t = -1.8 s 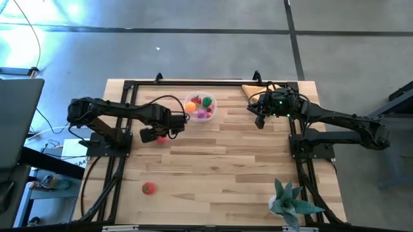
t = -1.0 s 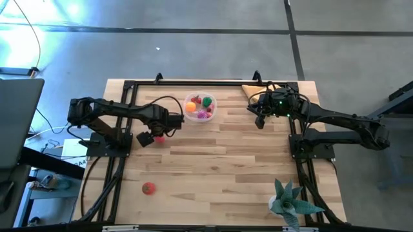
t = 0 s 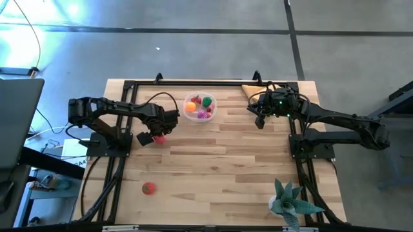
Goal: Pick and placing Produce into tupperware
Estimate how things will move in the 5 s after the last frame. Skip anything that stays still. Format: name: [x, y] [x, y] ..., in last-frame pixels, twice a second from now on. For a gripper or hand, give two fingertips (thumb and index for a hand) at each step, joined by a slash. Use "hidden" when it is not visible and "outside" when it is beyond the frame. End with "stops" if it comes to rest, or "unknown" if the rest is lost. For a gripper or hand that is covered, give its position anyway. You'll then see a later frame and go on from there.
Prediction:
pink toy fruit: [160, 138] [159, 138] [158, 139] [159, 137] [164, 129] [177, 113] [190, 102] [198, 101] [199, 103] stops
robot's left gripper: [154, 141]/[164, 135] [154, 141]/[162, 136] [154, 141]/[162, 137] [154, 141]/[162, 136] [161, 134]/[168, 129] [169, 116]/[177, 113] [187, 100]/[196, 99] [194, 101]/[203, 100] [195, 103]/[203, 102] [196, 104]/[205, 104] [197, 104]/[207, 103]

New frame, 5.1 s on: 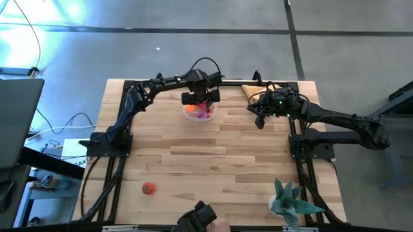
robot's left gripper: [197, 104]/[207, 104] [196, 104]/[206, 104] [194, 108]/[204, 107] [194, 133]/[205, 135] [160, 160]/[172, 161] [131, 189]/[144, 187] [139, 193]/[151, 190] [139, 192]/[152, 189] stops

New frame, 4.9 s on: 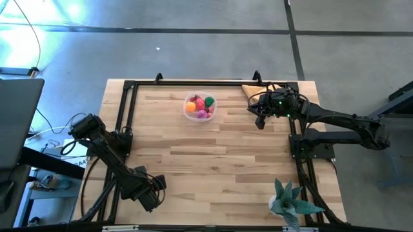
red toy tomato: hidden hidden hidden hidden hidden [181, 116] [194, 102] [195, 108] stops
robot's left gripper: [141, 190]/[154, 187] [142, 190]/[153, 187] [142, 190]/[153, 187] [145, 188]/[156, 185] [160, 159]/[170, 159] [177, 118]/[188, 119] [190, 103]/[200, 105] [189, 109]/[199, 110] stops

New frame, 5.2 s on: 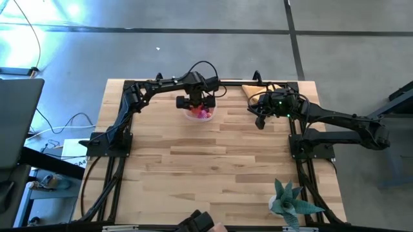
robot's left gripper: [191, 110]/[201, 110] [191, 109]/[202, 109] [192, 107]/[204, 107] [193, 93]/[200, 103] [199, 92]/[196, 103] [201, 91]/[199, 102] [195, 87]/[195, 87] [184, 88]/[184, 89] [172, 101]/[172, 101] [160, 105]/[160, 105] [147, 105]/[147, 105]

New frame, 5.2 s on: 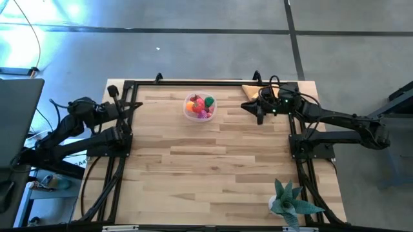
robot's left gripper: [144, 103]/[144, 103] [143, 105]/[143, 105] [143, 105]/[143, 105] [150, 107]/[150, 107] [156, 109]/[156, 109] [161, 114]/[161, 114] stops
robot's right gripper: [241, 107]/[241, 106] [261, 108]/[260, 106] [290, 113]/[289, 111] [293, 107]/[292, 105] [282, 107]/[281, 106] [263, 115]/[263, 113] stops

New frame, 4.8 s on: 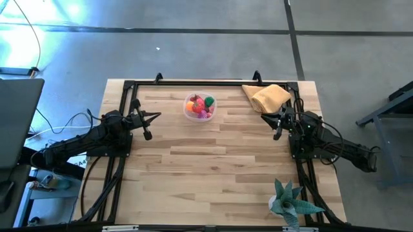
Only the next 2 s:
human hand: outside outside [5, 222]/[0, 214] [9, 204]/[0, 196] [10, 200]/[0, 193]

